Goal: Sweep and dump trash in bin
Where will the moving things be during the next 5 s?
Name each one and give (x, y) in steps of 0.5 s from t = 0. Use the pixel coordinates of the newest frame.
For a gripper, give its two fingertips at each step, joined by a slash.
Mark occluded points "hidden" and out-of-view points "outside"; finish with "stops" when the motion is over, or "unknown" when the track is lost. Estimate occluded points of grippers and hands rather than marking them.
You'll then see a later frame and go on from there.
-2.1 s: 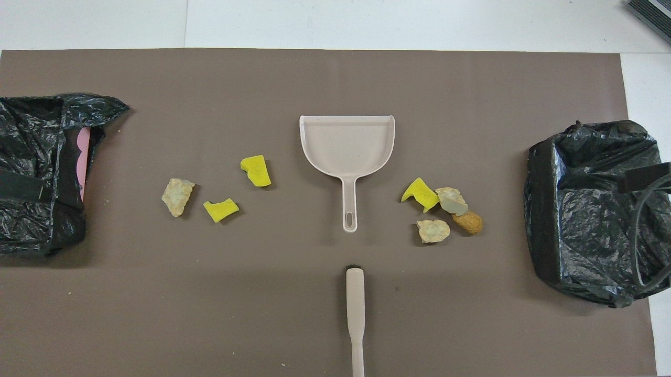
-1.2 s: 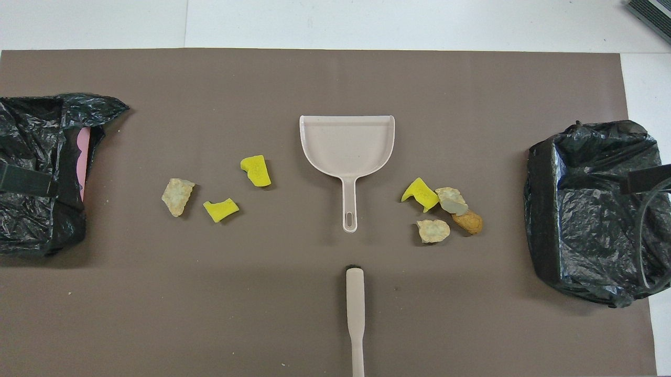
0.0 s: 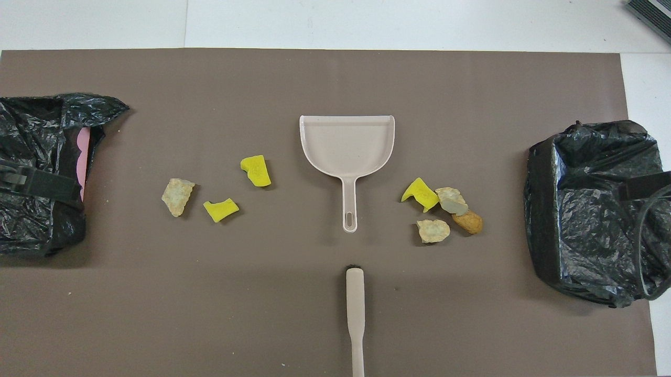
robot's left gripper: (72, 191)/(9, 179) (93, 196)/(31, 182) (170, 228)/(110, 215) (271, 283)/(216, 270) (308, 321)/(257, 308) (359, 347)/(314, 338) (373, 355)/(331, 347) (379, 374)/(341, 367) (362, 364)/(353, 363) (351, 361)/(347, 361) (356, 361)/(343, 360)
robot's right gripper: outside/(625, 192) outside/(626, 192) outside/(626, 192) outside/(626, 194) outside/(624, 201) outside/(621, 207) outside/(617, 211) outside/(614, 216) (624, 189)/(565, 191) (566, 173)/(511, 172) (557, 176)/(504, 174)

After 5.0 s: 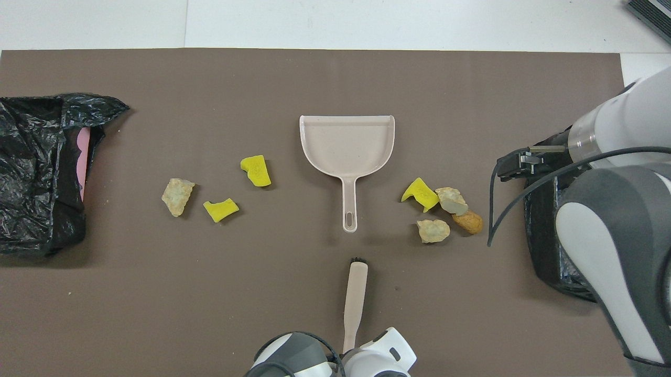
beige dustpan: (347, 155) (347, 155) (347, 155) (347, 155) (347, 155) (347, 155) (347, 155) (351, 153) (359, 174) (359, 187) (360, 187)
beige hand brush: (352, 319) (353, 319) (349, 317) (299, 292) (208, 242) (138, 227) (132, 232) (155, 235) (189, 229) (191, 238) (188, 244)
yellow sponge piece: (220, 209) (220, 209) (220, 209) (220, 209) (220, 209) (220, 209) (220, 209) (220, 209) (230, 214) stops
large tan chunk: (178, 196) (178, 196) (178, 196) (178, 196) (178, 196) (178, 196) (178, 196) (184, 196) (215, 190) stops
robot's left gripper: (356, 361)/(343, 359) (357, 361)/(341, 359) (353, 359)/(342, 357) (304, 335)/(292, 334) (218, 277)/(205, 278) (150, 257)/(136, 261) (146, 261)/(133, 265) (164, 267)/(151, 268) (197, 262)/(185, 262) (198, 270)/(186, 272) (196, 275)/(184, 277)
robot's right gripper: (557, 176)/(504, 174) (554, 178)/(502, 176) (554, 178)/(502, 176) (548, 177)/(496, 175) (441, 181)/(396, 174) (374, 202)/(334, 198) (371, 206)/(336, 203) (362, 199)/(348, 200) (412, 202)/(401, 211) (417, 204)/(409, 217) (417, 204)/(409, 217)

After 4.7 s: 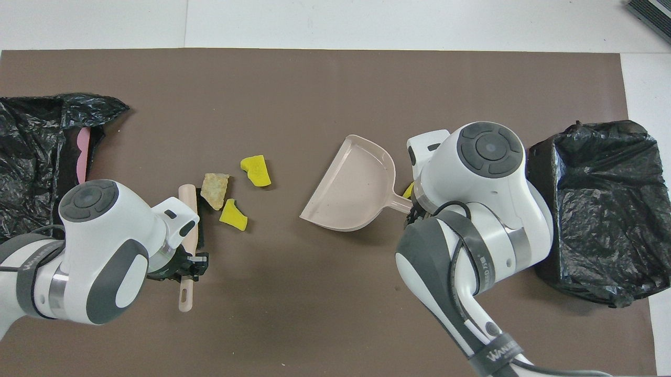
beige dustpan: (360, 187) (360, 187) (347, 192) (330, 197) (311, 201) (308, 203) (308, 203) (307, 204) (307, 208) stops
beige hand brush: (189, 244) (187, 244) (187, 244) (190, 244) (212, 247) (257, 252) (264, 244) (230, 225) (212, 218) (242, 235) (260, 236)
yellow sponge piece: (233, 215) (233, 215) (233, 215) (233, 215) (242, 215) (271, 215) (292, 212) (296, 211) (297, 213) (307, 220) (324, 229)
large tan chunk: (215, 190) (215, 190) (215, 190) (215, 190) (227, 188) (251, 186) (250, 191) hidden (250, 202) (273, 212) (304, 216)
robot's left gripper: (196, 275)/(184, 277) (196, 275)/(184, 277) (196, 275)/(184, 277) (196, 275)/(184, 277) (224, 275)/(212, 277) (274, 289)/(262, 290) (278, 286)/(265, 287) (226, 257)/(214, 257) (206, 249)/(195, 249) (250, 273)/(239, 271) (264, 274)/(252, 273)
robot's right gripper: (417, 204)/(409, 217) (418, 204)/(412, 217) (406, 210)/(400, 223) (388, 206)/(384, 219) (369, 206)/(367, 219) (368, 206)/(366, 220) (368, 206)/(366, 220) (370, 208)/(367, 221) (370, 216)/(366, 230) (372, 225)/(368, 238) (372, 225)/(368, 238)

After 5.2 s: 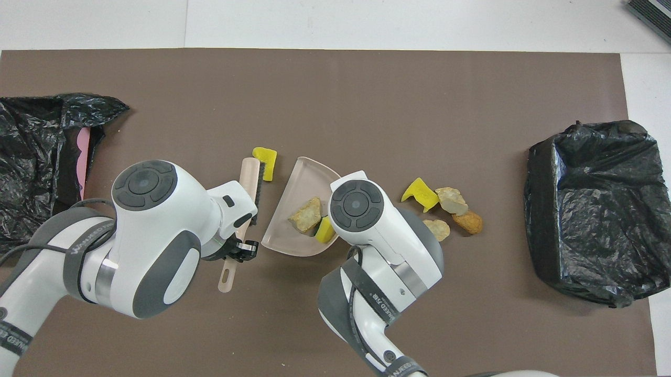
beige dustpan: (310, 212) (308, 213) (308, 213) (308, 213) (313, 208) (362, 177) (460, 148) (602, 170) (664, 217) (664, 238) (669, 239)
beige hand brush: (241, 220) (214, 175) (231, 188) (264, 214) (246, 210) (245, 233) (292, 287) (328, 331) stops
yellow sponge piece: (264, 163) (264, 163) (273, 171) (301, 194) (299, 192) (341, 163) (432, 132) (573, 159) (639, 205) (600, 233) (587, 239)
yellow sponge piece: (325, 229) (319, 230) (319, 230) (321, 231) (329, 228) (376, 197) (470, 175) (614, 196) hidden (641, 252) (618, 261)
large tan chunk: (305, 215) (302, 213) (302, 213) (310, 218) (313, 214) (358, 185) (447, 159) (590, 183) (655, 225) (620, 246) (584, 253)
robot's left gripper: (241, 254)/(229, 253) (208, 209)/(197, 205) (224, 220)/(214, 215) (254, 250)/(244, 243) (240, 242)/(229, 239) (246, 265)/(233, 265) (303, 330)/(291, 331) (338, 376)/(327, 376) (343, 374)/(331, 376) (344, 371)/(333, 373) outside
robot's right gripper: (375, 227)/(369, 240) (370, 232)/(363, 244) (369, 231)/(363, 244) (369, 231)/(363, 244) (372, 229)/(366, 241) (425, 196)/(418, 210) (539, 174)/(530, 189) outside outside outside outside

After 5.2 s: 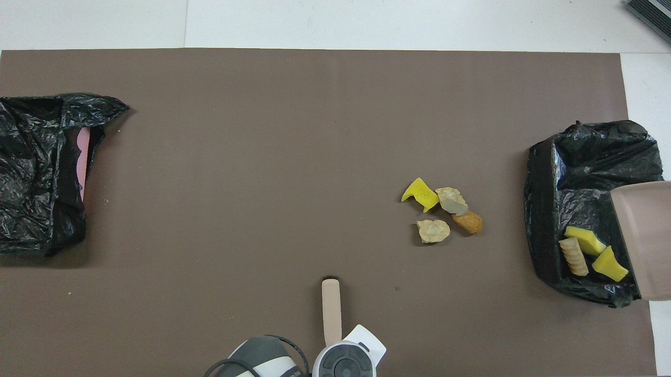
beige dustpan: (670, 239) (665, 220) (637, 194) (533, 153) (430, 150) (363, 156) (328, 155) stops
robot's left gripper: outside outside (350, 324)/(306, 324) (299, 241)/(248, 240) (209, 203)/(152, 200) (115, 202)/(51, 197) (57, 188)/outside (45, 186)/outside (47, 191)/outside (50, 192)/outside (52, 191)/outside
robot's right gripper: outside outside outside (602, 201)/(584, 213) (463, 206)/(447, 211) (378, 205)/(363, 207) (341, 199)/(327, 200) (354, 199)/(320, 201) (369, 239)/(322, 245) (360, 330)/(312, 340) (360, 370)/outside

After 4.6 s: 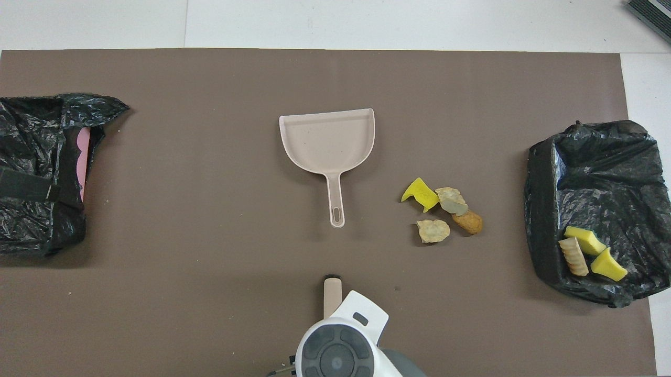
beige dustpan: (329, 150) (329, 150) (329, 150) (329, 150) (329, 150) (329, 150) (329, 150) (329, 150) (333, 149) (336, 156) (333, 180)
beige hand brush: (332, 333) (332, 333) (332, 333) (332, 333) (329, 334) (344, 321) (394, 288) (465, 250) (511, 232) (502, 238) (471, 244)
notched yellow sponge piece: (420, 194) (420, 194) (420, 194) (420, 194) (420, 194) (420, 194) (420, 194) (420, 194) (420, 194) (417, 192) (405, 198)
pale grey-beige chunk: (452, 200) (452, 200) (452, 200) (452, 200) (452, 200) (452, 200) (452, 200) (452, 200) (452, 200) (447, 199) (434, 198)
brown nugget: (468, 221) (468, 221) (468, 221) (468, 221) (468, 221) (468, 221) (468, 221) (468, 221) (468, 221) (460, 222) (444, 224)
robot's left gripper: (51, 193)/outside (59, 189)/outside (200, 174)/(141, 167) (292, 171)/(244, 167) (345, 184)/(303, 183) (355, 192)/(317, 191) (347, 188)/(323, 188) (345, 188)/(324, 188) (345, 189)/(326, 189) (339, 193)/(325, 191) (307, 222)/(295, 212)
robot's right gripper: (360, 346)/(313, 356) (359, 370)/outside (353, 372)/outside outside outside (355, 363)/(343, 365) (405, 330)/(392, 331) (481, 285)/(468, 287) (547, 265)/(534, 268) (527, 274)/(515, 277) (476, 285)/(464, 287)

